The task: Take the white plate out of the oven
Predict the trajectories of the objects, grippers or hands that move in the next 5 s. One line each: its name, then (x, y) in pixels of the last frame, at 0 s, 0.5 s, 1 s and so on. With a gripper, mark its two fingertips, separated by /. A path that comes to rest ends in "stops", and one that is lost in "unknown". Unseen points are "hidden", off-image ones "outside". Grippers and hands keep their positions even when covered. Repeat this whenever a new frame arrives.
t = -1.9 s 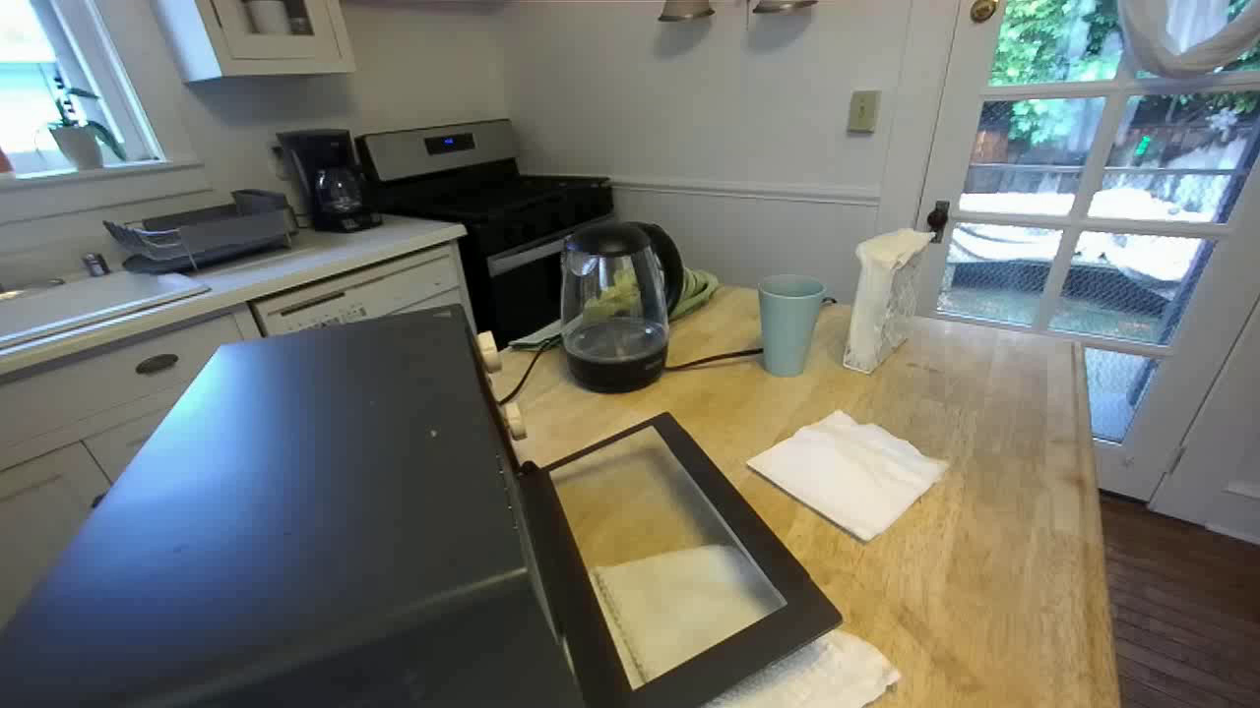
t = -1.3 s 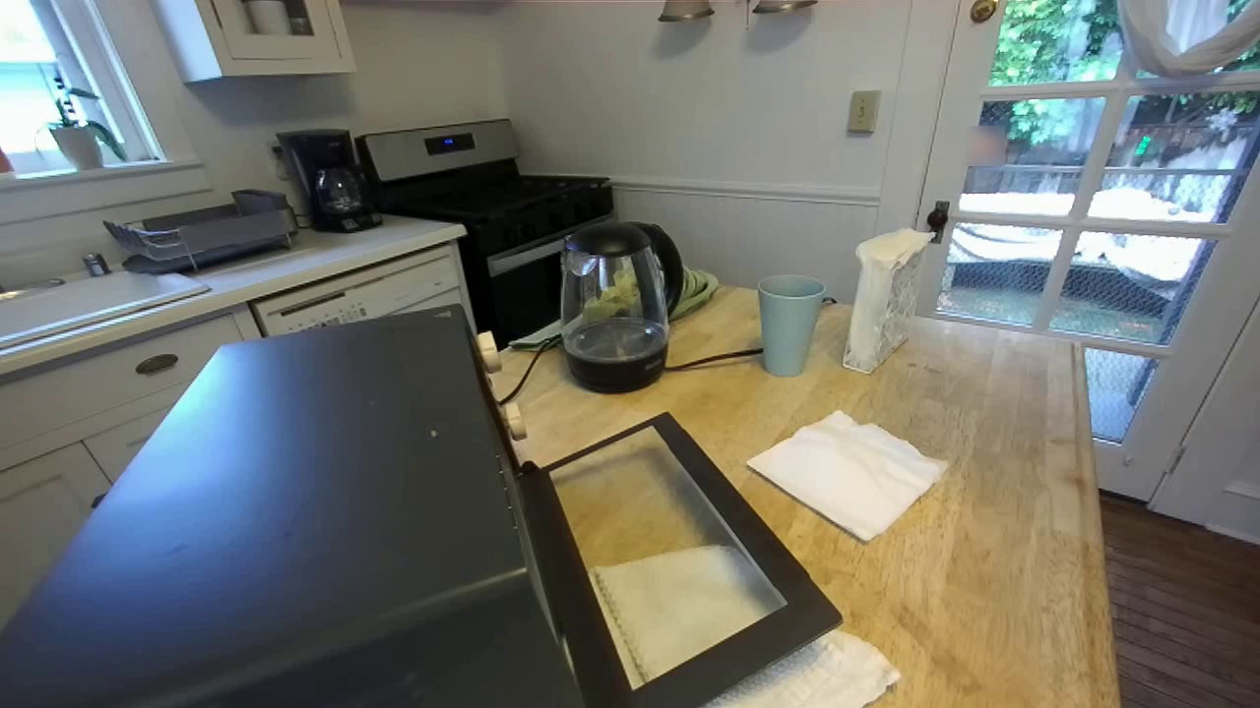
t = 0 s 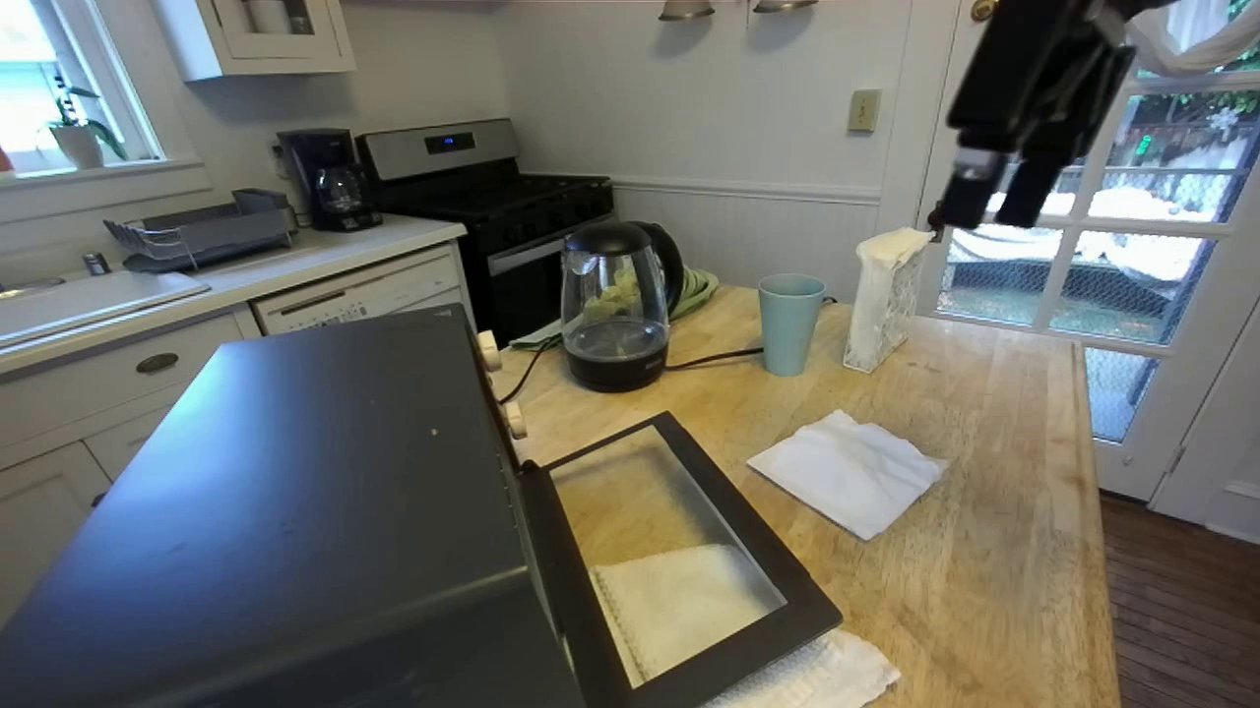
gripper: (1010, 227)/(955, 227) (781, 366)/(692, 365) (720, 398)/(628, 404) (708, 410)/(615, 402) (674, 418)/(592, 379) (625, 484)/(550, 441) (562, 491)/(519, 466) (527, 492)/(504, 480) (508, 499)/(483, 484) (502, 496)/(486, 487) (505, 498)/(494, 491)

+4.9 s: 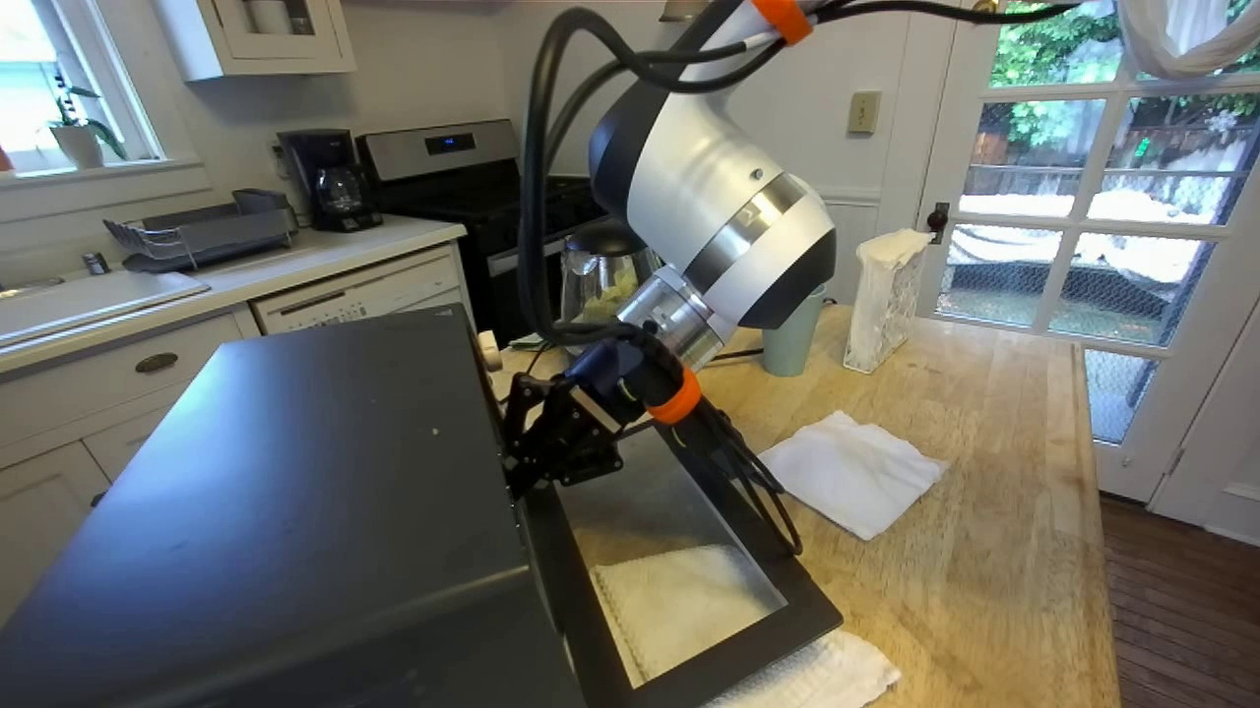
wire oven rack: hidden hidden (437, 576) (450, 573) (470, 566) stops
gripper: (506, 499)/(494, 491) (505, 497)/(494, 489) (520, 493)/(511, 487) (543, 487)/(536, 481) (557, 485)/(550, 479) (587, 502)/(549, 471) (582, 501)/(549, 476) (578, 496)/(549, 478) stops

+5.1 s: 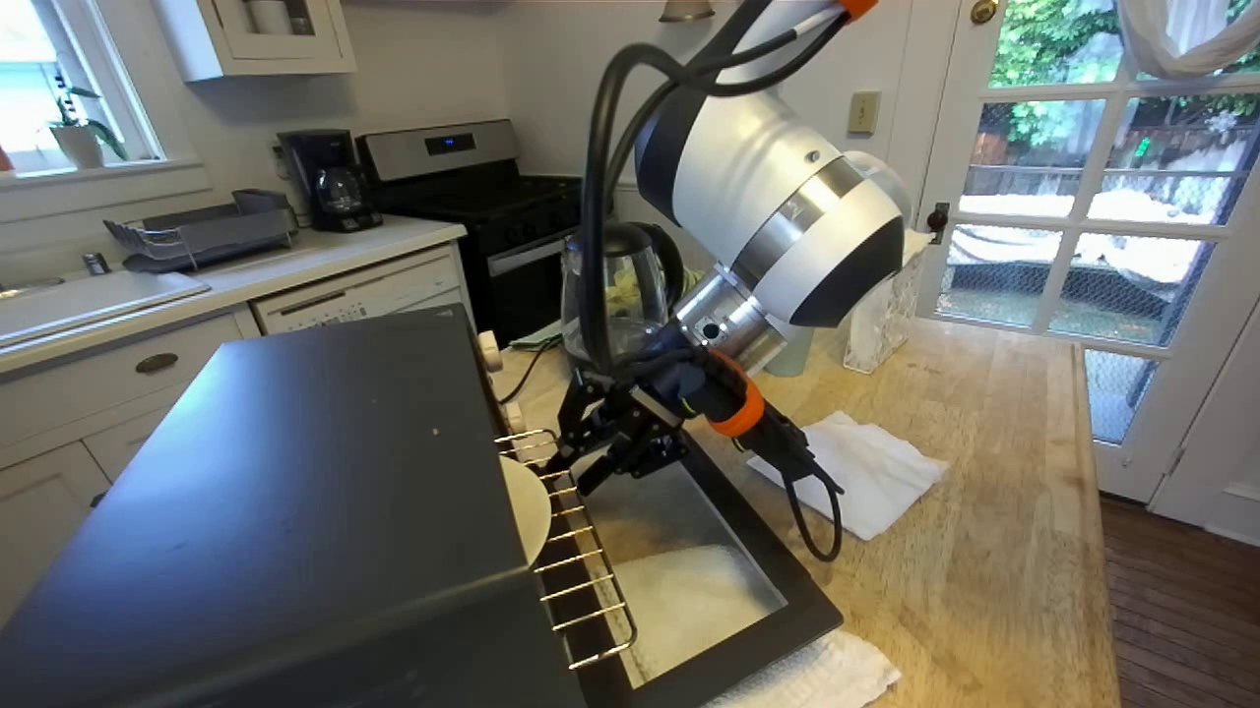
gripper: (579, 489)/(551, 474) (583, 488)/(547, 470) (583, 487)/(546, 468) (588, 482)/(551, 465) (610, 483)/(560, 462) (607, 448)/(544, 418) (603, 419)/(536, 383) (608, 432)/(536, 398) (585, 446)/(527, 418) (578, 467)/(526, 444) (560, 477)/(521, 460)

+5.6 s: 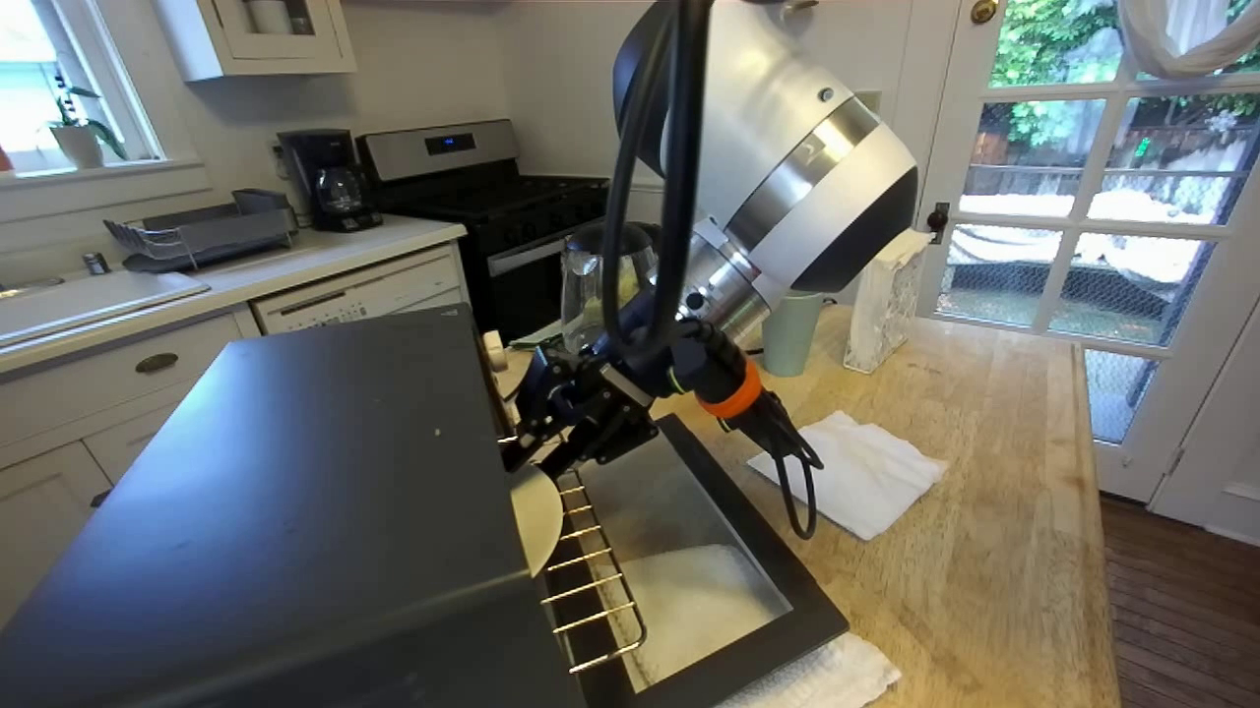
white plate: (469, 529) (455, 530) (438, 511) (493, 503) (591, 470) (717, 396) (825, 338) (910, 323) (946, 333) (936, 348) (926, 364)
gripper: (539, 480)/(507, 467) (519, 486)/(507, 481) (500, 471)/(496, 469) (557, 452)/(553, 450) (658, 421)/(655, 418) (783, 345)/(780, 342) (905, 324)/(902, 320) (985, 310)/(982, 307) (1033, 340)/(1031, 336) (1036, 347)/(1034, 344) (1003, 357)/(1000, 353)

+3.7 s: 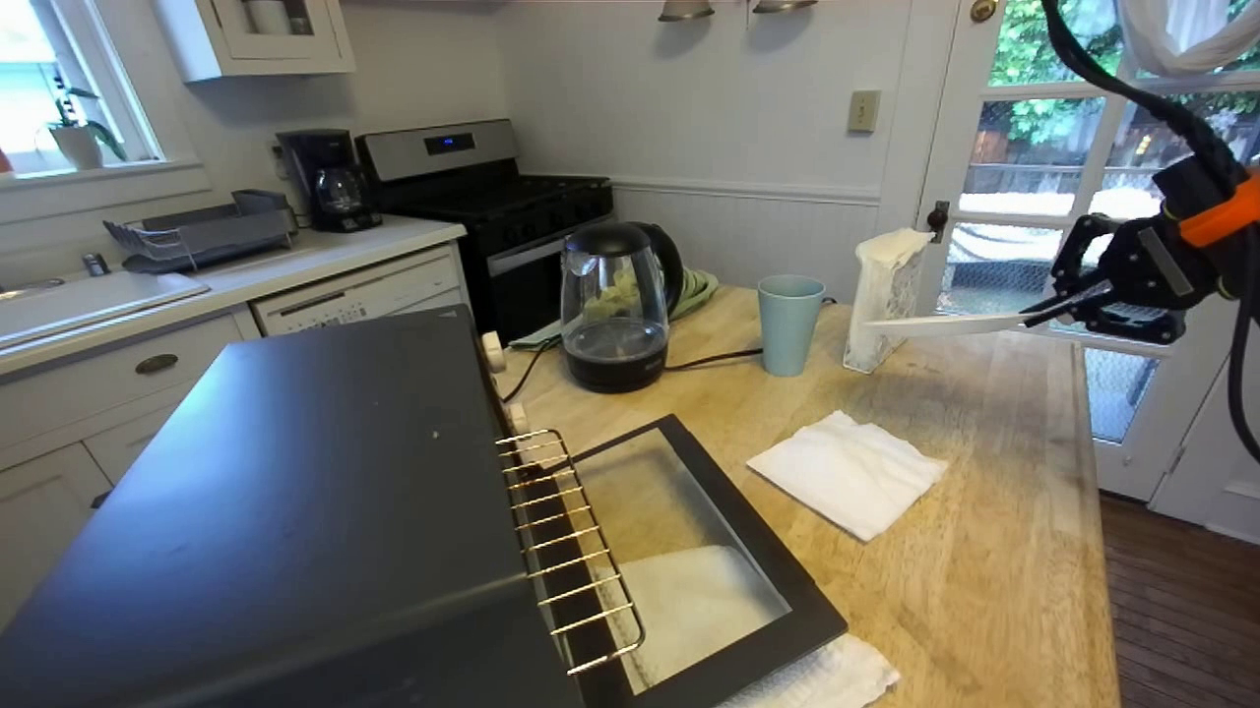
white plate: (951, 324) (941, 340) (931, 355) (921, 371) (921, 382) (926, 390) (924, 392) (911, 388) (890, 384) (869, 381) (858, 384)
gripper: (1024, 320)/(1022, 316) (1034, 351)/(1031, 347) (1027, 346)/(1024, 343) (987, 367)/(984, 363) (987, 374)/(984, 371) (995, 384)/(992, 381) (994, 387)/(991, 384) (977, 363)/(974, 360) (960, 361)/(957, 358) (930, 376)/(928, 373) (906, 386)/(904, 383)

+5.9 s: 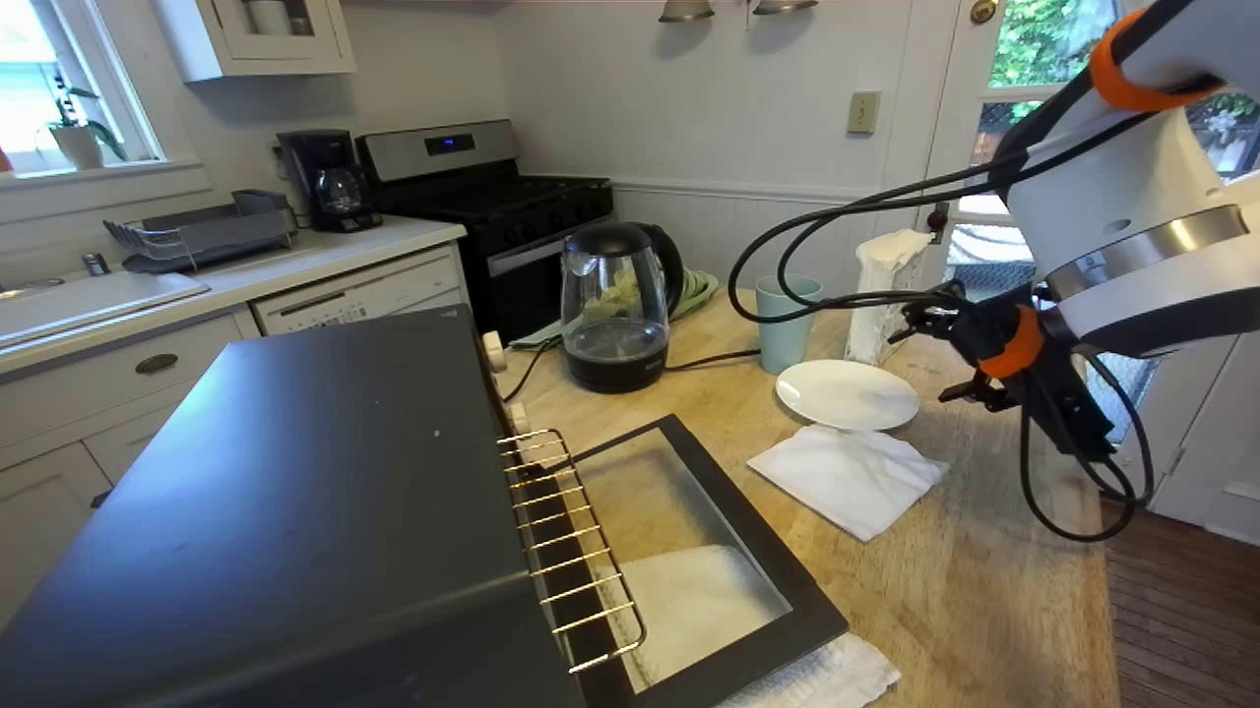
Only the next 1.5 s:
gripper: (936, 395)/(892, 343) (1001, 366)/(944, 314) (1037, 336)/(977, 291) (1073, 306)/(1022, 264)

